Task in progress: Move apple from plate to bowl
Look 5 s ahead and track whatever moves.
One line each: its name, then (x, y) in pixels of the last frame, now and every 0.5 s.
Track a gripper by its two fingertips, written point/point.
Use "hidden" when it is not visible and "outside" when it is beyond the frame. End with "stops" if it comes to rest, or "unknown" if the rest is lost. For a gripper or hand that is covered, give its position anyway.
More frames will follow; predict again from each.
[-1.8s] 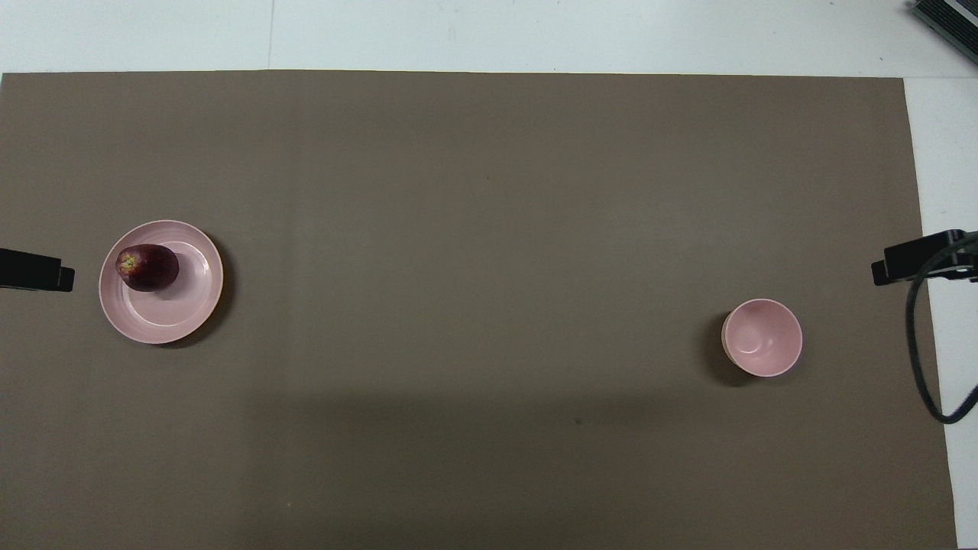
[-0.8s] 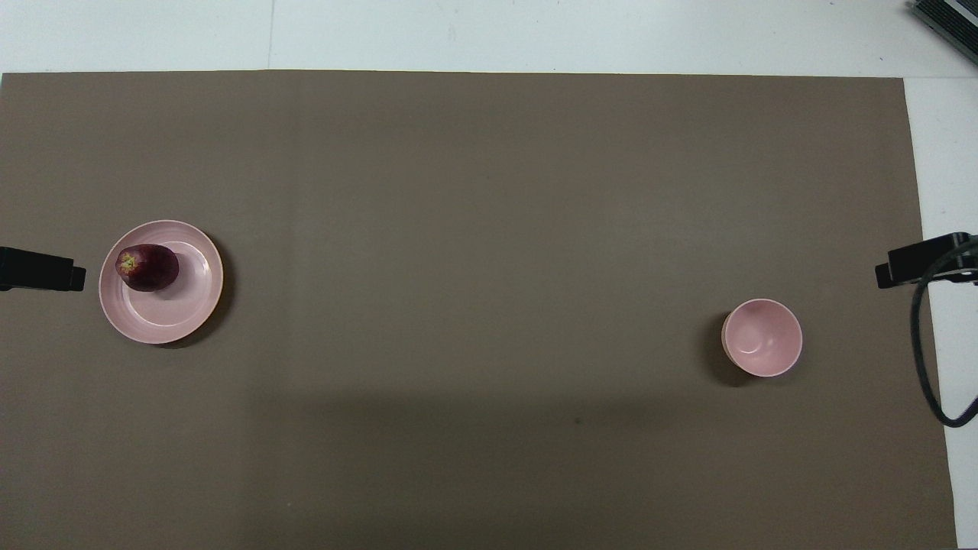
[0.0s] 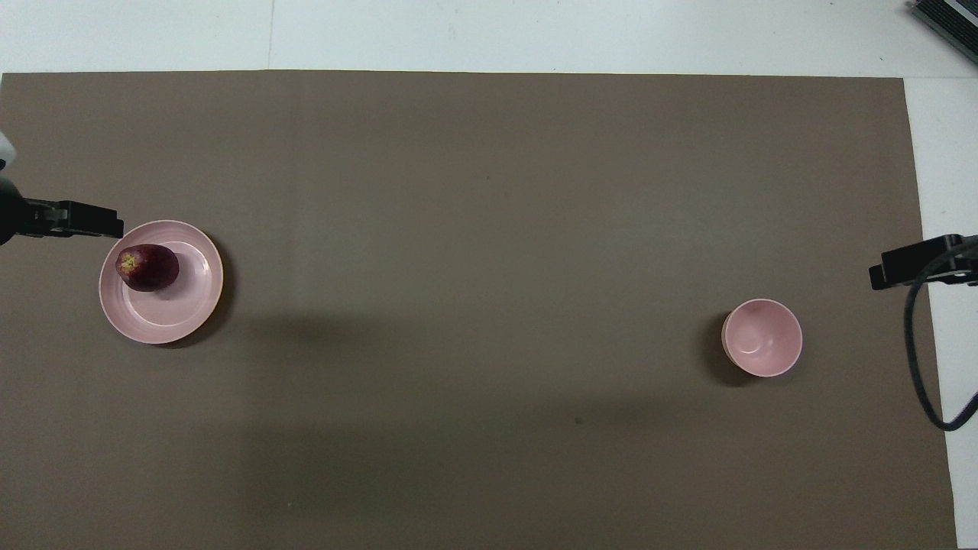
dark red apple: (148, 267) (148, 267) (148, 267) (148, 267) (148, 267) (148, 267) (148, 267) (148, 266) (143, 252) (154, 244) (186, 237)
robot's left gripper: (116, 227)/(41, 227) (151, 232)/(89, 235) (154, 239)/(97, 242) (157, 244)/(102, 248) (170, 257)/(116, 263) (175, 255)/(121, 261) (172, 259)/(128, 264) (171, 259)/(132, 263) (165, 245)/(125, 248) (168, 230)/(136, 242) (208, 217)/(194, 237)
robot's right gripper: (967, 275)/(878, 278) (968, 276)/(879, 280) (967, 279)/(878, 283) (967, 281)/(878, 284) (967, 284)/(878, 287) (966, 292)/(877, 295) (964, 302)/(875, 305) (947, 313)/(863, 316) (902, 334)/(826, 332) (851, 345)/(783, 327) (739, 353)/(687, 303)

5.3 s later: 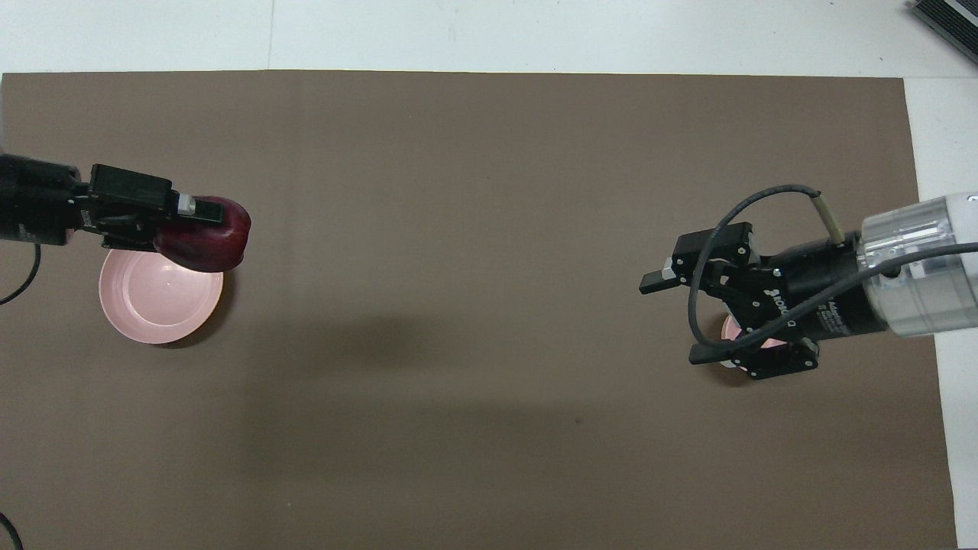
dark red apple: (202, 234) (280, 257) (392, 291) (407, 298) (419, 303) (425, 309) (433, 321) (436, 324) (436, 324) (436, 324) (447, 326)
robot's left gripper: (219, 214)/(213, 236) (294, 240)/(290, 259) (416, 279)/(397, 290) (422, 279)/(405, 292) (440, 285)/(421, 297) (447, 296)/(426, 307) (457, 307)/(435, 318) (457, 307)/(435, 318) (457, 307)/(435, 318) (456, 306)/(434, 319) (420, 295)/(388, 318)
robot's right gripper: (689, 353)/(644, 289) (635, 345)/(601, 262) (585, 360)/(552, 275) (542, 365)/(525, 277) (495, 369)/(481, 282) (481, 372)/(467, 286) (498, 349)/(489, 261) (472, 368)/(461, 282) (459, 361)/(451, 293) (457, 359)/(450, 296) (467, 359)/(457, 299)

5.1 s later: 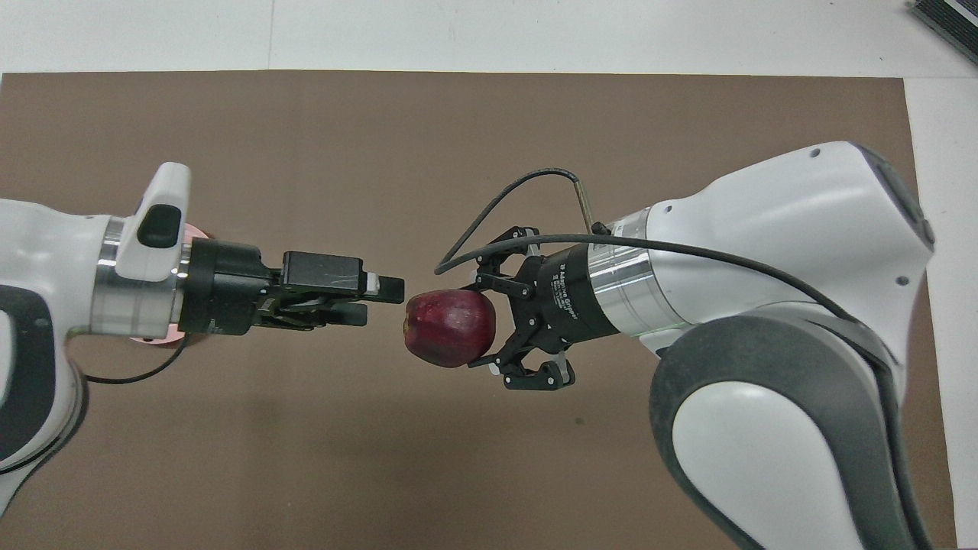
dark red apple: (449, 327) (503, 326) (581, 321) (709, 309) (766, 309) (776, 324) (762, 333) (757, 332) stops
robot's left gripper: (392, 288)/(359, 311) (273, 291)/(213, 306) (191, 297)/(110, 302) (136, 272)/(47, 277) (96, 265)/(5, 267) (97, 271)/(6, 273) (86, 283)/outside (79, 281)/outside stops
robot's right gripper: (475, 359)/(461, 298) (531, 343)/(494, 294) (610, 317)/(562, 292) (733, 283)/(683, 284) (816, 272)/(764, 283) (801, 301)/(756, 308) (780, 321)/(740, 326) (817, 308)/(755, 314) (866, 284)/(794, 284) (916, 275)/(834, 269) (937, 261)/(850, 255)

